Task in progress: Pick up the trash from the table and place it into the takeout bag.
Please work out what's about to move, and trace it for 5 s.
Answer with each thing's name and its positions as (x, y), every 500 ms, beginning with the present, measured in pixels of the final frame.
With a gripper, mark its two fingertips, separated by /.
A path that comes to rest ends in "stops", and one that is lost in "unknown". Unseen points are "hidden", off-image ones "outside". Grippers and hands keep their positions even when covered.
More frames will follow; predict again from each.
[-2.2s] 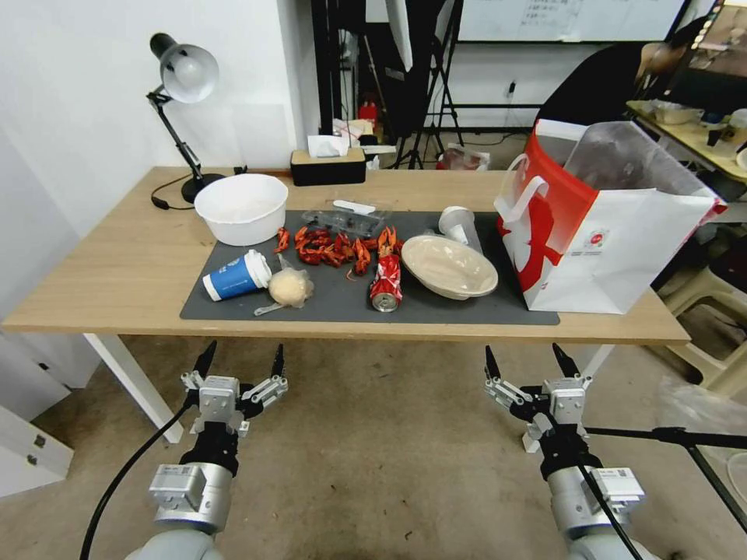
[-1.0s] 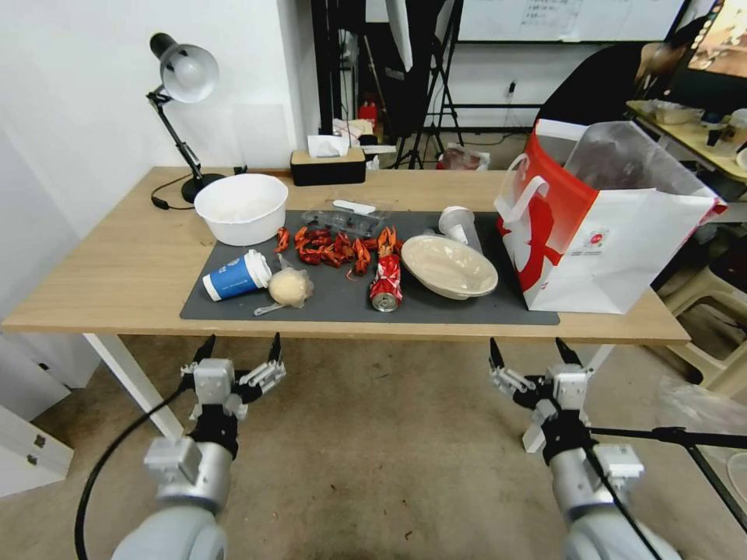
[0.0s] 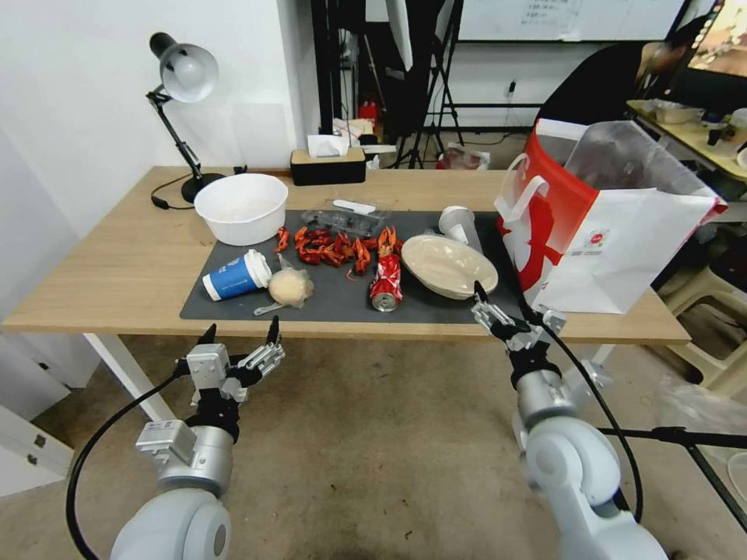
beige oval paper bowl: (449, 267) (450, 267) (451, 267) (481, 226) (553, 119) (628, 109) hidden hidden hidden hidden hidden
robot's right gripper: (521, 299)/(478, 283) (494, 293)/(463, 272) (485, 289)/(479, 285) (495, 260)/(494, 260) (582, 133)/(582, 133) (684, 115)/(683, 115) (688, 143)/(664, 139) (617, 154)/(571, 142) (563, 271)/(506, 269) (538, 319)/(484, 316) (521, 311)/(468, 308)

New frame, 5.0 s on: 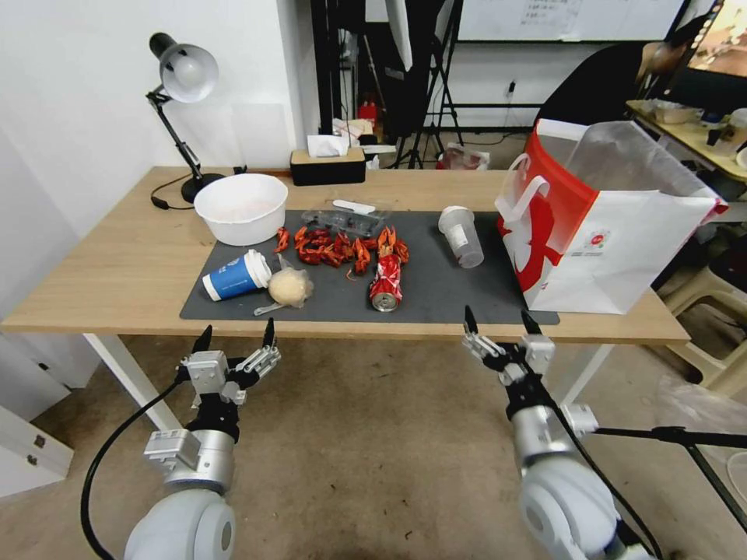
clear plastic cup: (461, 236) (461, 236) (461, 236) (461, 235) (461, 235) (513, 146) (580, 103) (634, 120) hidden hidden hidden
robot's right gripper: (521, 311)/(468, 308) (504, 258)/(458, 251) (493, 237)/(451, 229) (483, 252)/(447, 245) (478, 255)/(456, 250) (469, 186)/(447, 181) (629, 123)/(595, 117) (656, 163)/(609, 154) (627, 125)/(576, 105) (550, 219)/(491, 224) (536, 327)/(481, 329)

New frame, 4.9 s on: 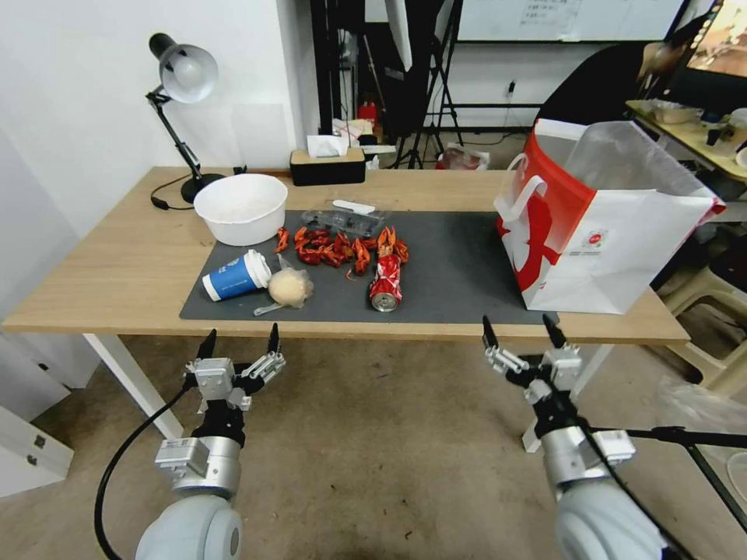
crushed red soda can: (386, 283) (386, 283) (387, 283) (389, 283) (390, 282) (467, 216) (543, 150) (614, 105) hidden hidden hidden
robot's right gripper: (541, 317)/(485, 320) (530, 324)/(476, 325) (489, 289)/(438, 289) (427, 284)/(380, 291) (410, 292)/(376, 297) (413, 293)/(384, 296) (488, 192)/(455, 190) (651, 136)/(609, 127) (664, 158)/(600, 139) (563, 159)/(510, 151) (545, 242)/(484, 250)

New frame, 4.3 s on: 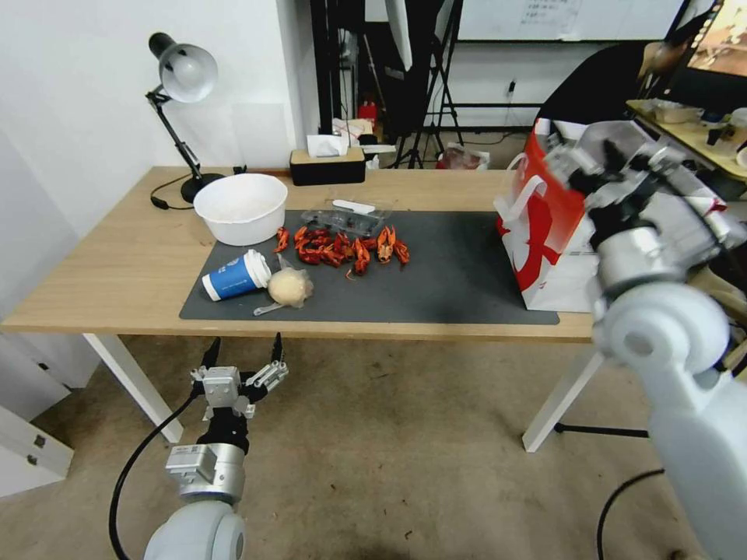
blue paper cup with white lid: (238, 275) (238, 275) (238, 275) (238, 275) (238, 275) (238, 275) (238, 275) (238, 275) (238, 275) (244, 272) (293, 232)
robot's left gripper: (222, 339)/(279, 335) (222, 338)/(279, 334) (223, 337)/(280, 333) (224, 336)/(281, 331) (225, 331)/(281, 328) (201, 287)/(257, 293) (211, 262)/(254, 284) (216, 256)/(247, 285) (219, 263)/(241, 291) (233, 275)/(240, 285) (249, 240)/(251, 242)
robot's right gripper: (607, 139)/(556, 119) (535, 210)/(477, 215) (557, 293)/(498, 294) (547, 326)/(492, 324) (546, 327)/(491, 325) (547, 325)/(492, 323) stops

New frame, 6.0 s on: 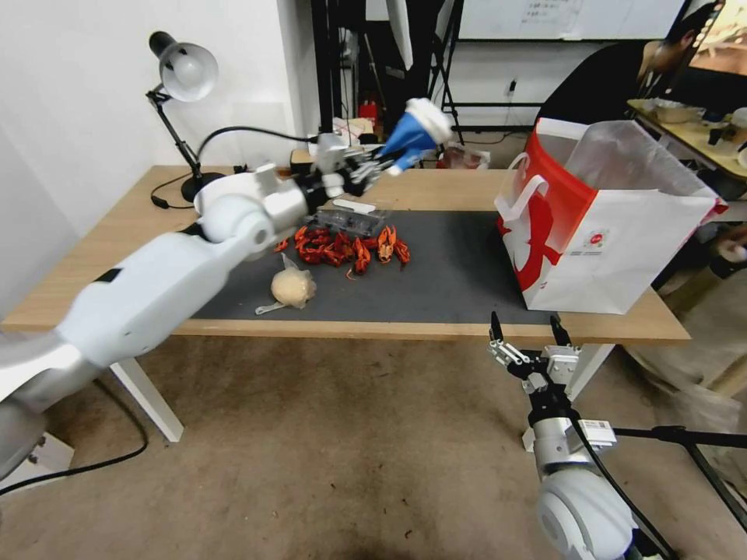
blue paper cup with white lid: (412, 136) (516, 113) (591, 111) (638, 128) hidden hidden hidden hidden hidden hidden hidden
robot's left gripper: (409, 147)/(411, 149) (511, 125)/(513, 127) (569, 125)/(572, 127) (615, 141)/(618, 144) (607, 143)/(620, 159) (549, 105)/(589, 134) (443, 102)/(488, 115) (363, 128)/(405, 136) (282, 162)/(325, 169) (229, 206)/(277, 213) (211, 256)/(261, 262)

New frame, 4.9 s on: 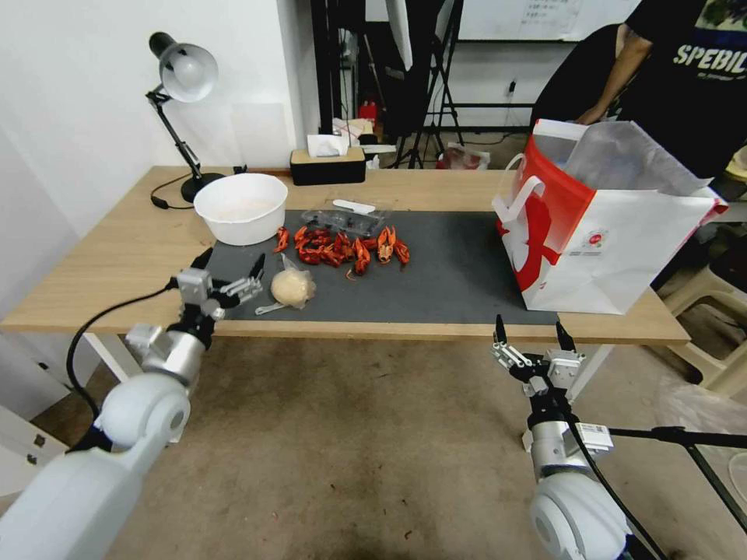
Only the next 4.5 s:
plastic-wrapped bun: (292, 287) (292, 287) (292, 287) (292, 287) (292, 287) (292, 287) (294, 286) (311, 266) (331, 241) (352, 216)
robot's left gripper: (214, 249)/(264, 256) (190, 282)/(243, 286) (185, 309)/(238, 312) (209, 296)/(260, 304) (244, 281)/(292, 293) (260, 273)/(303, 280) (274, 278)/(308, 283) (288, 287)/(300, 289) (294, 271)/(296, 271) (341, 223)/(342, 224)

